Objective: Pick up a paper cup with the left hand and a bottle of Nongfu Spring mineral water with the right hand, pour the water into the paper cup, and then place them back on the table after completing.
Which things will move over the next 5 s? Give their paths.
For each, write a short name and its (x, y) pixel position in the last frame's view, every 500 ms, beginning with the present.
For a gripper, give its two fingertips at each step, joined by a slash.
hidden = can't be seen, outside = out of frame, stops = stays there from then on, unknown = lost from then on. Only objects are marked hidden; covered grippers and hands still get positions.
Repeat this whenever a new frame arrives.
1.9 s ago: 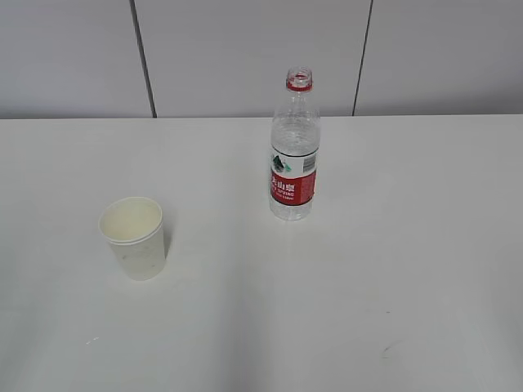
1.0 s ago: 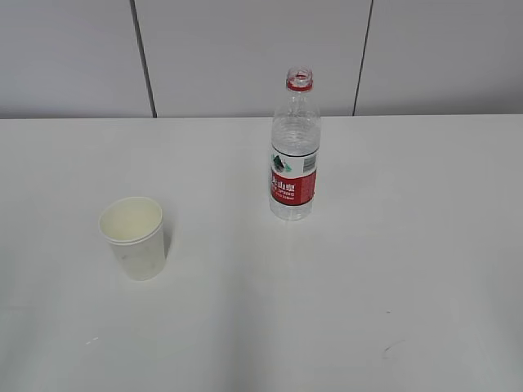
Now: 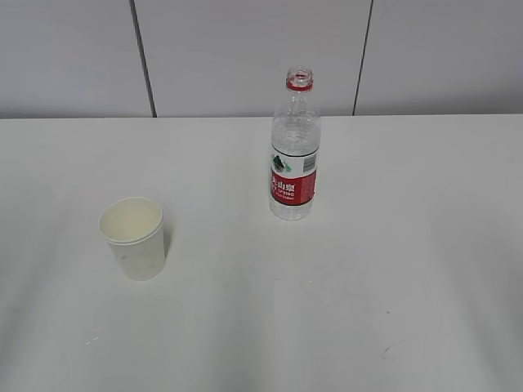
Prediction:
robot's left gripper: outside outside outside/(7, 138) (34, 189)/(76, 197) (67, 257)/(103, 272) (95, 260)/(127, 277) (114, 264)/(143, 281) (132, 245)/(159, 261) (132, 245)/(154, 257) stops
robot's right gripper: outside outside (481, 134)/outside (404, 192)/(445, 169) (381, 229)/(417, 207) (379, 235)/(414, 212) (376, 236)/(411, 213) (374, 238)/(407, 214) (371, 235)/(405, 210) (352, 208)/(383, 184) (315, 199)/(339, 177)

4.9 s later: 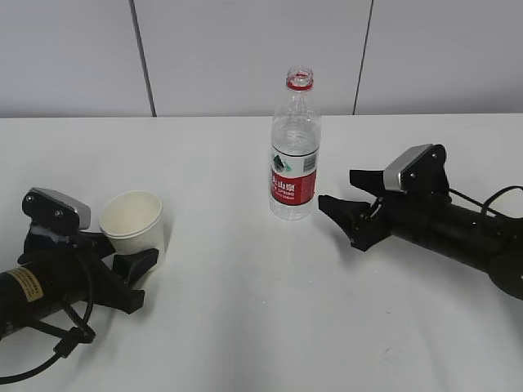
white paper cup: (135, 231) (135, 231) (134, 231) (133, 230) (135, 218) (149, 184) (167, 189) (175, 196) (179, 184) stops
clear water bottle with red label: (295, 149) (295, 149) (295, 149) (295, 148) (297, 148) (296, 146) (292, 138) (262, 125) (243, 127) (240, 122) (240, 115)
robot's left gripper: (131, 245)/(152, 255) (131, 244)/(152, 255) (131, 244)/(152, 255) (130, 244)/(151, 254) (130, 230)/(151, 241) (149, 201)/(169, 211) (167, 202)/(185, 213) (170, 212)/(188, 222) (177, 194)/(194, 204) stops
robot's right gripper: (322, 202)/(347, 180) (305, 184)/(328, 163) (280, 188)/(304, 163) (277, 181)/(300, 159) (278, 175)/(296, 157) (279, 173)/(296, 158) (279, 166)/(295, 148) (264, 148)/(274, 124) (244, 149)/(250, 121) (248, 136)/(251, 107) (250, 129)/(248, 99)

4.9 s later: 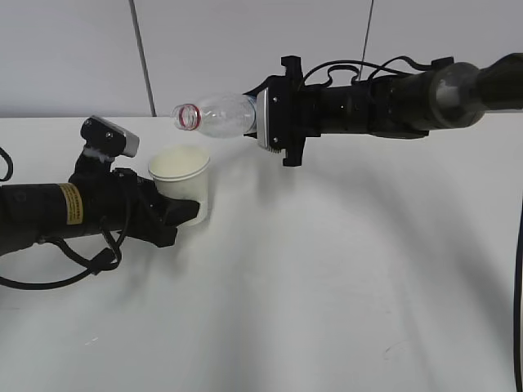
white paper cup: (181, 185) (182, 189) (183, 192) (185, 195) (185, 197) (186, 198) (186, 198) (186, 198) (186, 198) (182, 193) (178, 186)
clear water bottle with red label: (240, 115) (240, 113) (240, 110) (240, 106) (239, 100) (239, 98) (239, 98) (239, 97) (240, 93) (252, 97) (269, 106)
robot's left gripper: (177, 196)/(194, 207) (180, 198)/(196, 209) (178, 203)/(194, 215) (180, 207)/(195, 219) (180, 207)/(195, 220) (180, 207)/(195, 220) (180, 207)/(195, 220) (180, 207)/(195, 220) (180, 208)/(195, 221) (177, 184)/(193, 196) (170, 171)/(186, 182)
robot's right gripper: (250, 129)/(249, 99) (250, 122)/(247, 91) (251, 118)/(246, 88) (250, 107)/(245, 78) (251, 101)/(244, 72) (251, 100)/(243, 72) (251, 100)/(243, 72) (251, 100)/(243, 72) (251, 95)/(243, 67) (248, 97)/(250, 67) (241, 125)/(252, 102)

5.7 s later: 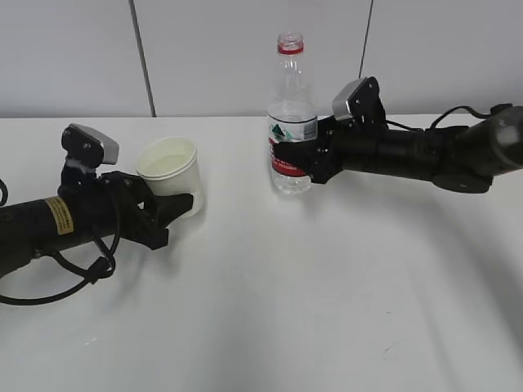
white paper cup: (172, 177) (180, 193) (196, 216) (195, 223) (197, 226) stops
clear water bottle with red label: (292, 118) (303, 144) (303, 148) (302, 150) (301, 152) (301, 155) (302, 156) (307, 153) stops
robot's left gripper: (172, 189)/(188, 199) (181, 203)/(196, 214) (196, 226)/(207, 242) (194, 235)/(206, 251) (193, 236)/(208, 256) (190, 234)/(208, 257) (164, 238)/(180, 260) (133, 225)/(151, 243) (95, 203)/(122, 213) (52, 197)/(86, 201) (37, 198)/(71, 204)
robot's right gripper: (279, 151)/(292, 136) (286, 173)/(300, 159) (288, 175)/(301, 161) (287, 178)/(300, 162) (286, 180)/(299, 164) (283, 186)/(300, 164) (292, 191)/(307, 167) (332, 189)/(347, 167) (380, 166)/(405, 154) (424, 160)/(458, 151) (445, 165)/(481, 158)

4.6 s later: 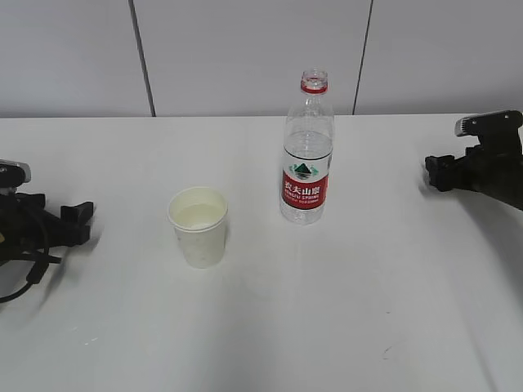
robot's left gripper: (52, 202)/(85, 207) (34, 190)/(69, 196) (22, 148)/(60, 155) outside/(27, 164) outside/(13, 187) outside outside outside outside stops
robot's right gripper: (431, 166)/(466, 157) (451, 157)/(488, 151) (482, 125)/outside (486, 152)/outside (492, 134)/outside outside outside outside stops

